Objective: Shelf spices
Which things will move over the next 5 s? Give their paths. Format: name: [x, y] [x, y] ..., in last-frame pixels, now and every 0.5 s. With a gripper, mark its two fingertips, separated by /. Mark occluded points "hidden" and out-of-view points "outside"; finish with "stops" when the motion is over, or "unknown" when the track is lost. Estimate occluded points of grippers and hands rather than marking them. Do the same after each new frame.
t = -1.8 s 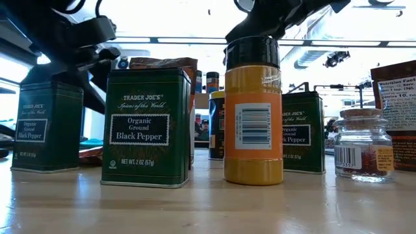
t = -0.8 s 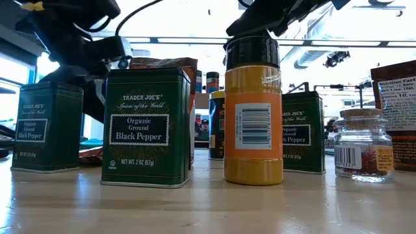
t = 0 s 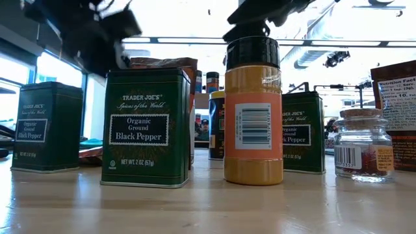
white-labelled bagel seasoning jar: [183, 122] [185, 122] [187, 122] [188, 122] [188, 122] [191, 108] [188, 46] [183, 44] hidden hidden hidden
robot's left gripper: [147, 94]/[140, 92] [154, 84]/[139, 68] [168, 82]/[158, 69] [182, 87]/[168, 75] [192, 91]/[179, 78] [193, 85]/[185, 74] [189, 22]/[190, 7] [186, 30]/[191, 26] [178, 59]/[182, 57] [178, 65]/[183, 62] [178, 65]/[183, 62]
robot's right gripper: [229, 18]/[223, 35] [209, 37]/[204, 57] [208, 41]/[207, 55] [210, 44]/[209, 58] [212, 47]/[211, 60] [230, 25]/[228, 40] [254, 18]/[256, 27] stops

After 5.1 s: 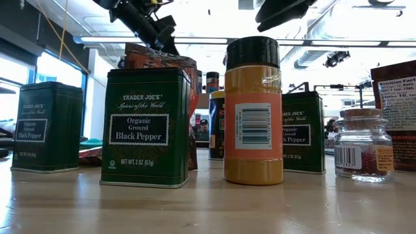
robot's left gripper: [177, 66]/[183, 63] [174, 66]/[180, 65] [165, 40]/[171, 38] [170, 30]/[174, 24] [175, 75]/[179, 75] [179, 74]/[183, 75] [188, 54]/[191, 52] [181, 67]/[184, 63] [181, 76]/[184, 71] [183, 73]/[187, 68] [184, 71]/[188, 66]
robot's right gripper: [255, 21]/[258, 29] [255, 21]/[258, 29] [256, 15]/[256, 27] outside/[249, 13] [254, 0]/[248, 17] outside/[264, 0] outside/[285, 4] [256, 36]/[243, 50] [273, 58]/[265, 73] [295, 83]/[282, 92] [294, 93]/[280, 100]

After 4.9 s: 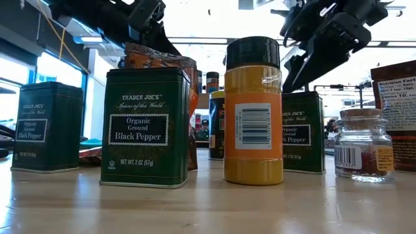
reddish spice jar: hidden hidden hidden [290, 90] [280, 64] [278, 75] hidden hidden hidden hidden hidden
robot's right gripper: [292, 88]/[279, 95] [301, 114]/[278, 115] [293, 123]/[277, 124] [282, 81]/[272, 86] [270, 48]/[265, 52] [272, 68]/[270, 71] [273, 81]/[270, 83] [273, 84]/[271, 83] [275, 83]/[274, 82] [265, 66]/[263, 67] [264, 81]/[264, 81]

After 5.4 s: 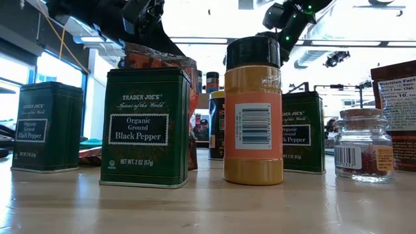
robot's right gripper: [261, 80]/[261, 80] [262, 44]/[262, 45] [271, 49]/[268, 51] [270, 73]/[257, 78] [264, 105]/[243, 103] [268, 123]/[245, 120] [264, 118]/[253, 118] [273, 107]/[267, 108] [306, 110]/[303, 111] [295, 118]/[297, 128] [277, 132]/[289, 146]

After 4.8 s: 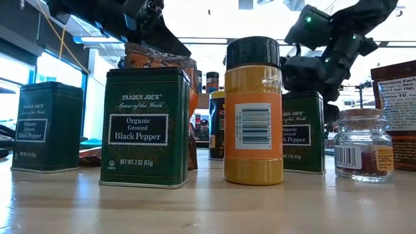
dark seasoning canister with yellow lid: [223, 125] [223, 125] [223, 125] [223, 125] [223, 125] [220, 125] [214, 124] [205, 123] [195, 123] [192, 122] [192, 122]
robot's left gripper: [188, 63]/[191, 56] [188, 64]/[191, 57] [188, 64]/[190, 57] [190, 60]/[193, 52] [246, 63]/[249, 59] [266, 111]/[269, 109] [264, 127]/[266, 126] [265, 124]/[268, 123] [249, 131]/[251, 130] [255, 121]/[257, 120] [260, 143]/[260, 143]
robot's right gripper: [285, 124]/[296, 138] [268, 139]/[280, 152] [277, 139]/[282, 143] [295, 114]/[297, 117] [310, 110]/[311, 113] [334, 136]/[334, 139] [325, 133]/[325, 135] [311, 121]/[311, 124] [312, 122]/[312, 124] [320, 134]/[323, 135] [308, 130]/[311, 133]

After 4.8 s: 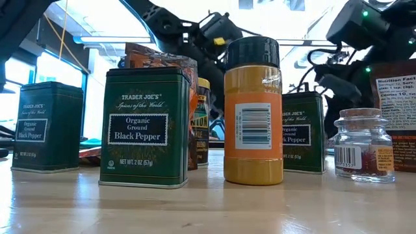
robot's left gripper: [258, 131]/[259, 130] [258, 145]/[259, 145] [263, 148]/[263, 148] [267, 120]/[267, 120] [263, 123]/[263, 123] [257, 127]/[257, 127] [254, 148]/[254, 148] [254, 156]/[254, 156] [261, 155]/[261, 155] [245, 137]/[245, 137] [249, 126]/[249, 126]
robot's right gripper: [318, 137]/[322, 139] [307, 128]/[310, 132] [312, 145]/[318, 148] [307, 155]/[311, 158] [307, 153]/[310, 156] [331, 148]/[334, 151] [313, 139]/[315, 141] [311, 150]/[313, 151] [292, 146]/[294, 147] [279, 130]/[280, 130] [286, 128]/[287, 127]

